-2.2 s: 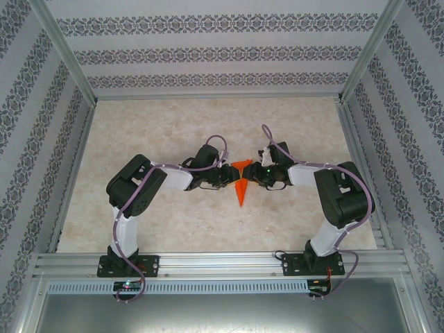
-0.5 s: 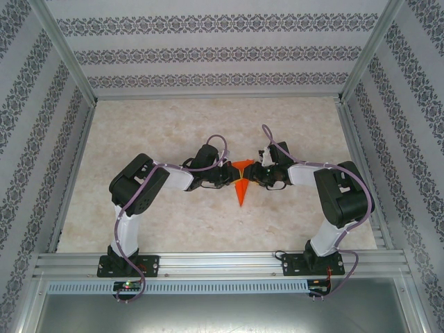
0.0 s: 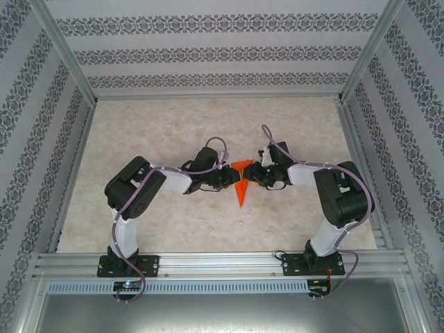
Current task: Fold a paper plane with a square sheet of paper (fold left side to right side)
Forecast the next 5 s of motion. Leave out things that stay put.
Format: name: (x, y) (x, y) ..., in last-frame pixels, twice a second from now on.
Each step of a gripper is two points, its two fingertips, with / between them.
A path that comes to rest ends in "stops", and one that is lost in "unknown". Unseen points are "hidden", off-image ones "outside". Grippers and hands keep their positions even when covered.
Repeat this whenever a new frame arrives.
robot's left gripper: (240, 180)/(242, 179) (239, 186)/(243, 184) (241, 186)/(244, 184) (243, 185)/(245, 183) (244, 184)/(244, 184) (242, 185)/(242, 185) (240, 185)/(240, 185) (239, 185)/(239, 185) stops
robot's right gripper: (243, 176)/(249, 179) (243, 176)/(249, 179) (243, 176)/(249, 179) (243, 176)/(249, 180) (243, 176)/(249, 179) (246, 164)/(256, 170) (239, 165)/(249, 171) (236, 164)/(246, 170) stops

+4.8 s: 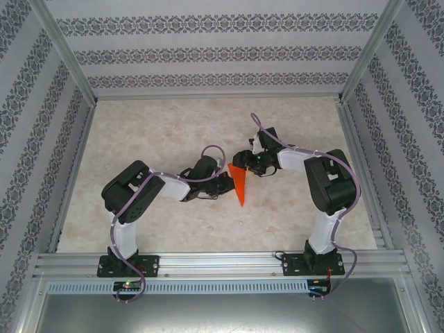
orange folded paper: (238, 178) (241, 179) (243, 179) (246, 179) (245, 177) (243, 177) (243, 177) (243, 179) (243, 179) (247, 176) (251, 175)
robot's left gripper: (235, 186)/(235, 186) (235, 186)/(236, 186) (232, 187)/(237, 187) (225, 183)/(237, 185) (228, 187)/(242, 192) (242, 187)/(257, 196) (241, 191)/(247, 195) (243, 193)/(244, 194) (239, 193)/(240, 193) (246, 187)/(246, 187) (250, 190)/(250, 190)
robot's right gripper: (233, 165)/(244, 170) (233, 165)/(244, 170) (233, 165)/(244, 170) (240, 160)/(250, 165) (245, 166)/(248, 167) (246, 167)/(247, 168) (246, 167)/(248, 169) (253, 159)/(260, 164) (269, 167)/(279, 174) (256, 174)/(264, 179) (250, 174)/(258, 179)

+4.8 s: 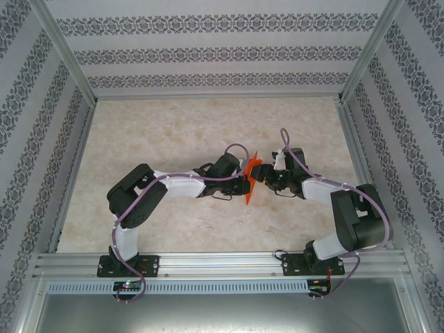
robot's left gripper: (249, 189)/(249, 189) (250, 191)/(251, 191) (252, 192)/(252, 192) (250, 192)/(253, 191) (239, 186)/(247, 184) (245, 186)/(251, 184) stops
robot's right gripper: (250, 174)/(258, 179) (250, 174)/(258, 179) (250, 172)/(257, 177) (250, 173)/(257, 179) (250, 173)/(257, 179) (250, 173)/(258, 179) (250, 173)/(258, 178) (252, 162)/(261, 168) (250, 164)/(259, 170) stops

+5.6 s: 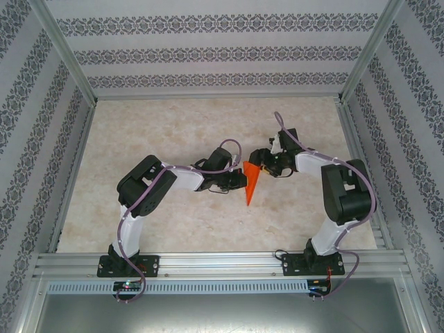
robot's left gripper: (247, 184)/(247, 184) (247, 184)/(247, 184) (247, 184)/(247, 184) (247, 184)/(248, 184) (244, 184)/(249, 183) (252, 188)/(256, 187) (253, 194)/(256, 193) (252, 196)/(255, 195) stops
robot's right gripper: (250, 162)/(261, 168) (254, 167)/(254, 167) (253, 174)/(253, 174) (254, 176)/(254, 176) (254, 176)/(254, 176) (254, 176)/(254, 176) (254, 176)/(254, 176) (254, 176)/(254, 176) (254, 175)/(254, 175) (253, 176)/(253, 176) (253, 178)/(253, 178)

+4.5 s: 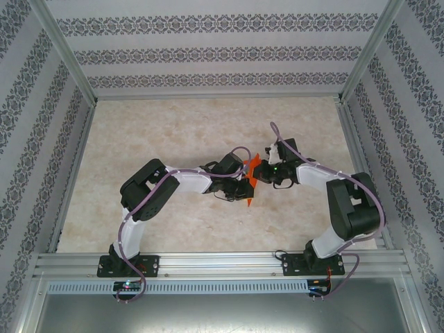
robot's right gripper: (253, 176)/(253, 176) (253, 178)/(253, 179) (256, 174)/(256, 174) (257, 170)/(257, 170) (258, 165)/(258, 165) (263, 153)/(264, 153) (260, 161)/(260, 161) (254, 175)/(254, 175) stops

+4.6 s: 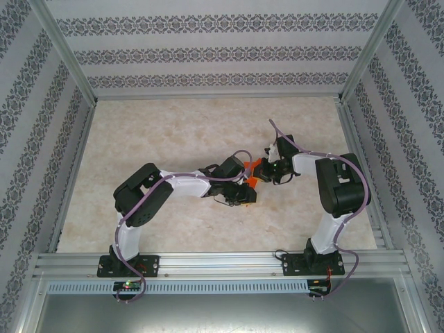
orange folded paper: (252, 178) (252, 179) (251, 179) (251, 179) (252, 179) (252, 179) (253, 179) (255, 178) (247, 176) (232, 172) (239, 183)
robot's left gripper: (252, 203)/(256, 202) (250, 204)/(254, 204) (250, 206)/(253, 205) (245, 208)/(249, 207) (253, 198)/(256, 197) (247, 205)/(251, 205) (240, 198)/(248, 197) (217, 176)/(230, 175) (214, 175)/(227, 174) (197, 169)/(213, 167) (194, 169)/(210, 167)
robot's right gripper: (253, 177)/(253, 177) (254, 177)/(254, 177) (254, 177)/(254, 177) (254, 178)/(255, 178) (255, 178)/(255, 178) (255, 178)/(255, 178) (257, 161)/(262, 162) (255, 180)/(269, 184) (258, 183)/(258, 183) (240, 176)/(240, 176) (258, 188)/(263, 189)

